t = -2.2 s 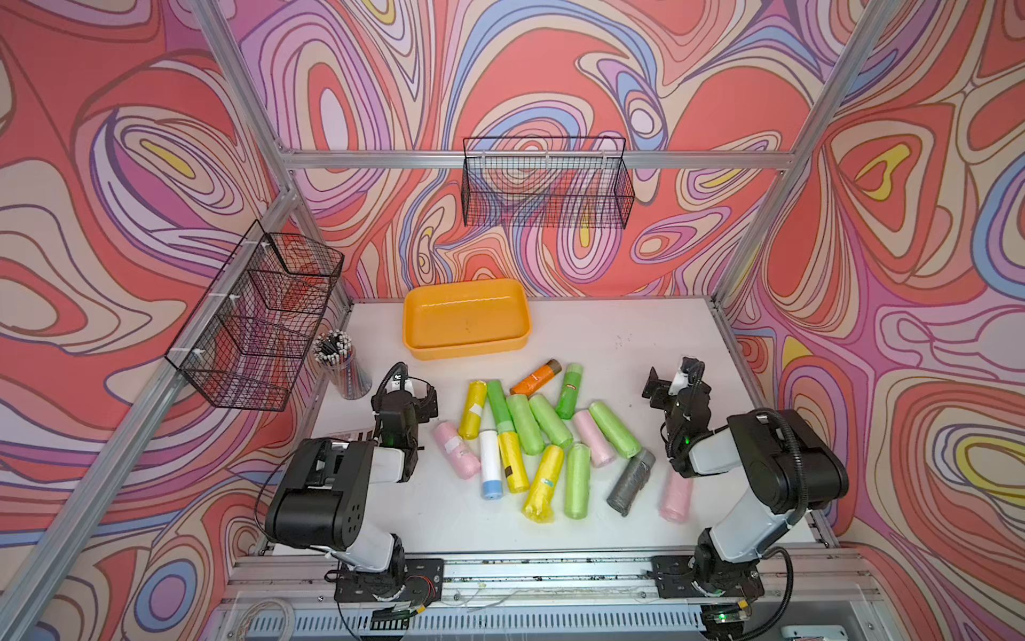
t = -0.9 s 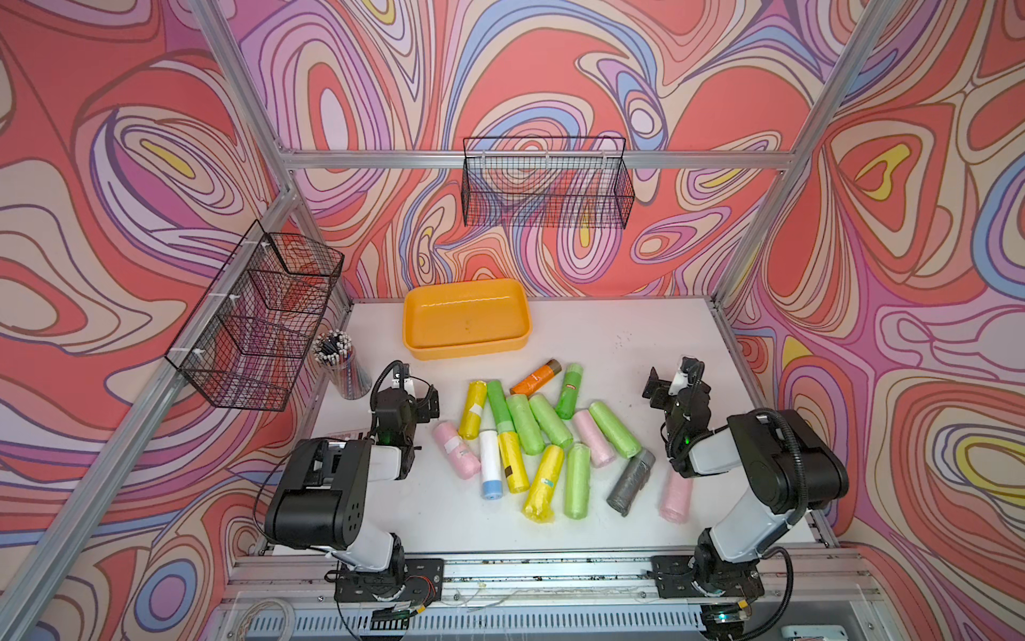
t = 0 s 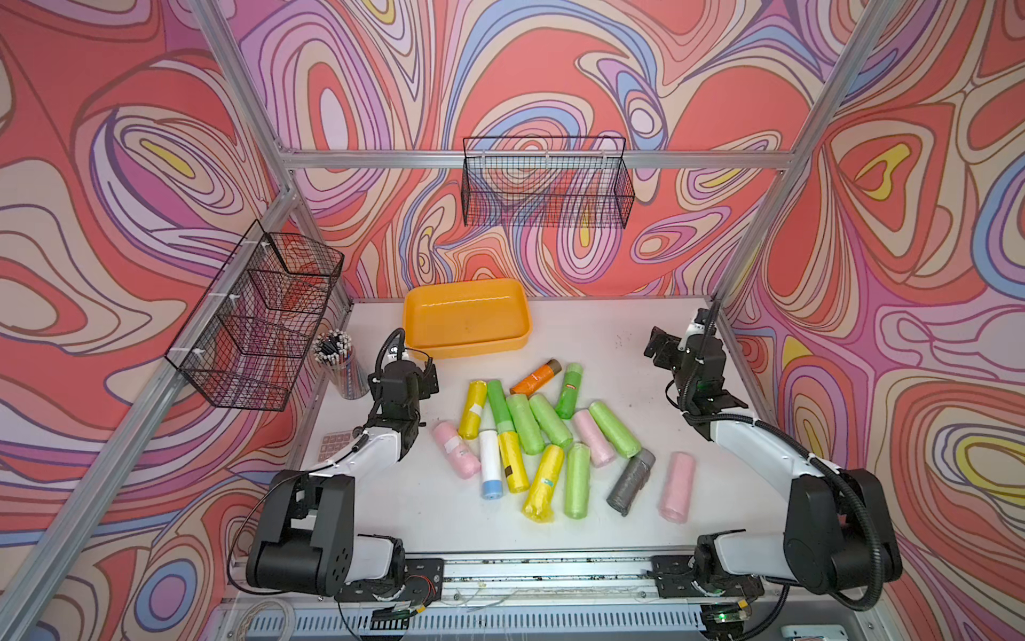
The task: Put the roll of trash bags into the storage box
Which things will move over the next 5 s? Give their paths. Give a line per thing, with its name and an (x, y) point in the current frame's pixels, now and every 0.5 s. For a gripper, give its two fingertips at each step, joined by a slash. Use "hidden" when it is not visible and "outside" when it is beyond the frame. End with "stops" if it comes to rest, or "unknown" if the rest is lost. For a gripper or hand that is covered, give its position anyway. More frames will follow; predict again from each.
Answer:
orange storage box: (466, 317) (466, 317) (466, 317) (466, 317) (467, 319) (472, 326) (481, 331) (499, 334) (522, 338) (534, 340) (536, 340)
robot's left gripper: (385, 371)/(426, 364) (407, 372)/(445, 363) (428, 376)/(466, 368) (439, 397)/(480, 394) (432, 404)/(473, 400) (430, 402)/(472, 399) (429, 403)/(470, 400) (432, 404)/(473, 401) (432, 405)/(474, 402) (436, 407)/(477, 405) (474, 406)/(512, 407)
robot's right gripper: (653, 329)/(690, 340) (592, 336)/(618, 344) (537, 334)/(552, 336) (523, 326)/(532, 327) (522, 324)/(528, 325) (532, 324)/(536, 324) (549, 333)/(553, 333) (561, 339)/(567, 340) (588, 352)/(594, 353) (589, 357)/(614, 361) (619, 359)/(655, 368)

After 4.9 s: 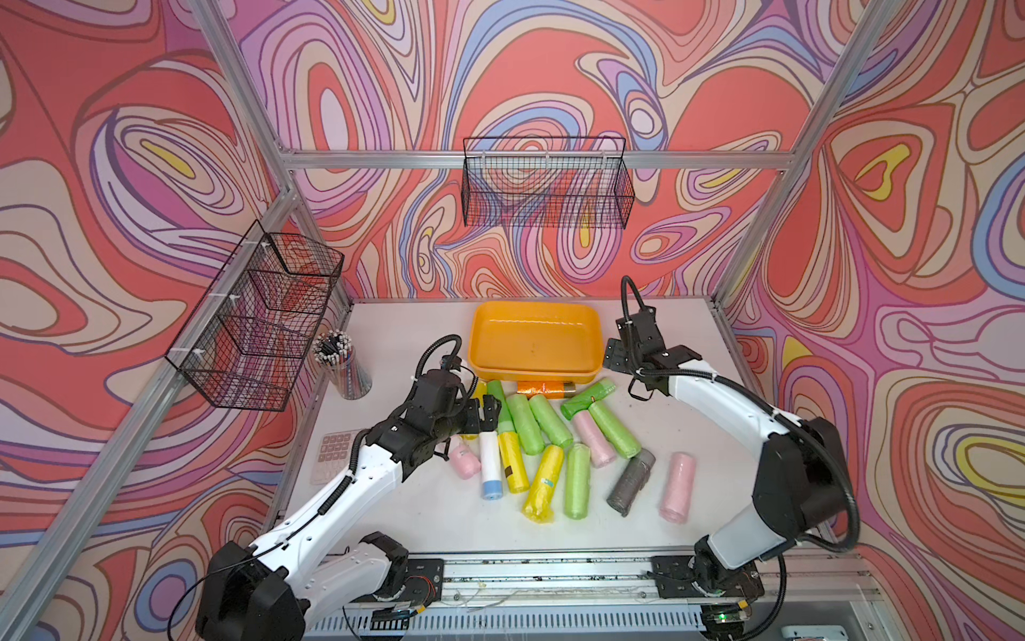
pink trash bag roll: (677, 486) (677, 486) (677, 486) (677, 486) (677, 486) (677, 486) (676, 486) (672, 486) (668, 479) (662, 458) (647, 421)
robot's left gripper: (462, 406)/(500, 405) (516, 413)/(550, 420) (526, 412)/(558, 420) (530, 411)/(561, 418) (532, 411)/(562, 418) (528, 412)/(559, 418) (525, 412)/(558, 418) stops
robot's right gripper: (611, 352)/(646, 360) (647, 407)/(685, 421) (657, 434)/(698, 457) (664, 456)/(701, 478) (663, 460)/(696, 480) (663, 467)/(691, 485) (661, 471)/(687, 488) (660, 475)/(684, 490) (665, 473)/(679, 482) (660, 449)/(673, 457) (643, 409)/(655, 415)

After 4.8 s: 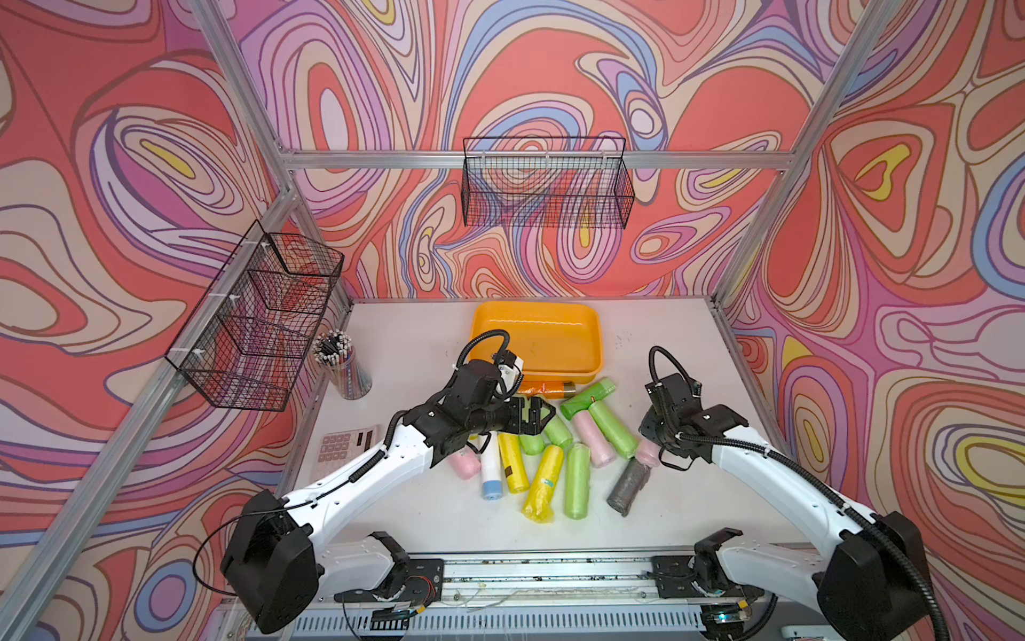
pink trash bag roll: (655, 439) (634, 394) (609, 362) (583, 351) stops
robot's left gripper: (520, 408)/(554, 412) (515, 413)/(551, 416) (505, 412)/(543, 415) (502, 410)/(540, 413) (500, 410)/(539, 412) (497, 408)/(536, 412) (493, 403)/(533, 406) (467, 403)/(510, 402) (438, 409)/(483, 398) (418, 456)/(461, 437) (427, 457)/(463, 438)
robot's right gripper: (651, 426)/(663, 433) (630, 383)/(641, 389) (605, 349)/(615, 353) (576, 341)/(587, 343) (576, 347)/(586, 347) (575, 352)/(585, 353) (565, 346)/(587, 347) (564, 328)/(598, 335) (576, 355)/(607, 363) (581, 392)/(609, 400) (580, 397)/(606, 405)

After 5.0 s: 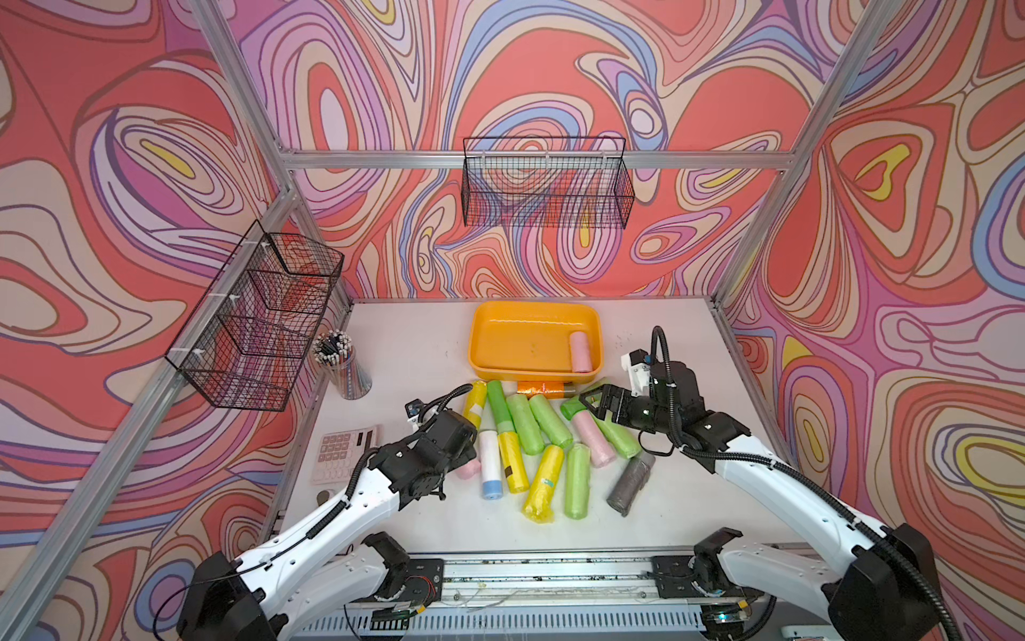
pink trash bag roll: (456, 449) (456, 449) (458, 449) (460, 449) (461, 447) (462, 447) (471, 439) (483, 420) (497, 396) (526, 366) (558, 346)
robot's left gripper: (427, 457)/(463, 439) (441, 456)/(467, 441) (446, 458)/(468, 448) (448, 459)/(471, 449) (451, 457)/(467, 449) (461, 453)/(475, 447) (471, 439)/(485, 435) (481, 422)/(497, 418) (481, 408)/(497, 404) (523, 359)/(538, 357) (555, 337)/(569, 336)
robot's right gripper: (580, 397)/(606, 405) (580, 403)/(605, 410) (582, 406)/(608, 412) (585, 410)/(612, 414) (583, 402)/(610, 408) (588, 397)/(618, 405) (583, 396)/(611, 406) (580, 398)/(606, 409) (583, 400)/(608, 409) (590, 407)/(619, 416) (595, 409)/(625, 418)

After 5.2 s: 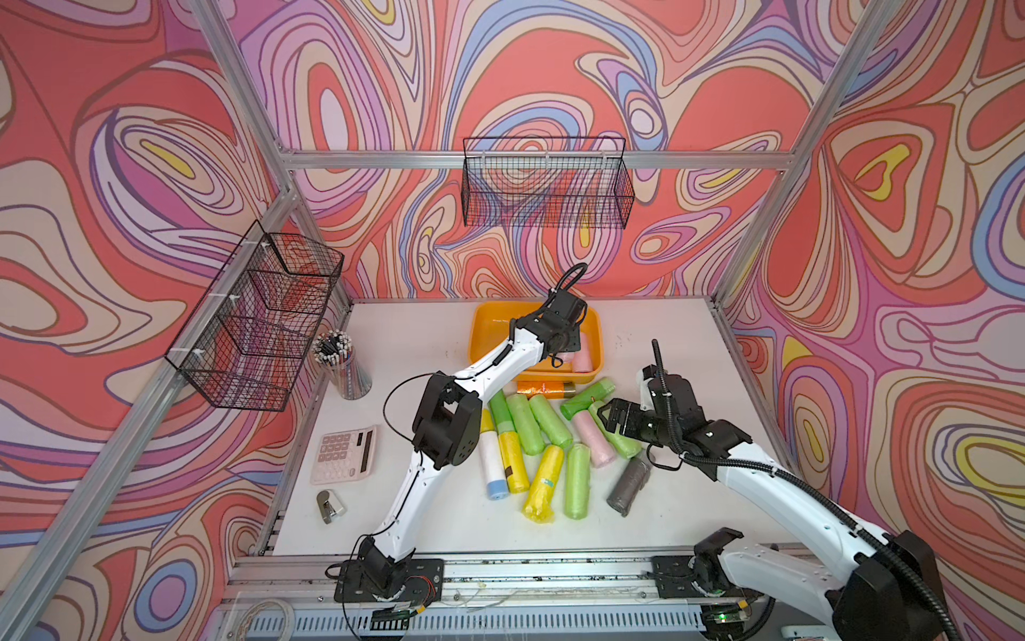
robot's left gripper: (559, 338)/(573, 337) (565, 350)/(578, 350) (557, 357)/(582, 356) (517, 335)/(557, 337) (461, 365)/(502, 365) (460, 371)/(501, 369) (457, 387)/(497, 382) (472, 399)/(509, 395) (477, 400)/(513, 396) stops
robot's right gripper: (598, 412)/(630, 421) (604, 411)/(637, 420) (605, 402)/(638, 412) (616, 390)/(653, 398) (626, 393)/(664, 402) (627, 410)/(667, 420) (623, 421)/(661, 433) (616, 433)/(648, 446) (614, 436)/(641, 449) (625, 431)/(654, 445) (633, 451)/(660, 469)

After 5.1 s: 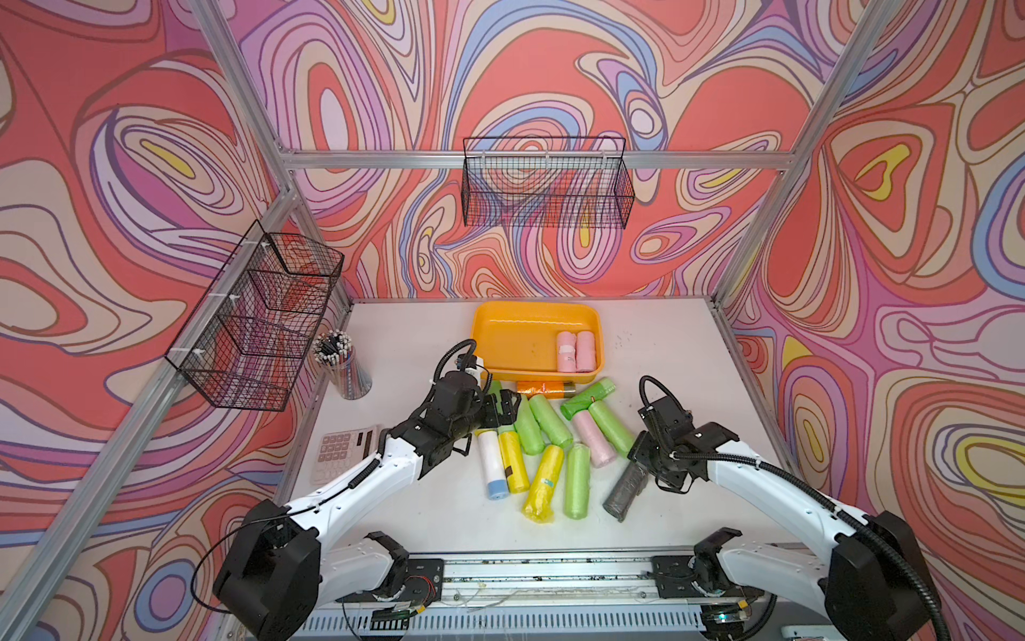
gray trash bag roll: (626, 487) (626, 489) (626, 490) (624, 486) (622, 483) (622, 476) (622, 455) (614, 424) (595, 383) (570, 359) (569, 354)
light green trash bag roll: (613, 428) (613, 428) (613, 428) (612, 428) (610, 428) (610, 426) (615, 417) (624, 411) (633, 415) stops
robot's right gripper: (634, 455)/(660, 472) (633, 466)/(657, 484) (626, 470)/(649, 488) (624, 471)/(636, 480) (622, 467)/(633, 476) (623, 462)/(634, 469) (627, 440)/(637, 447) (619, 406)/(630, 413) (592, 359)/(603, 363) (568, 341)/(578, 344) (565, 333)/(574, 336)

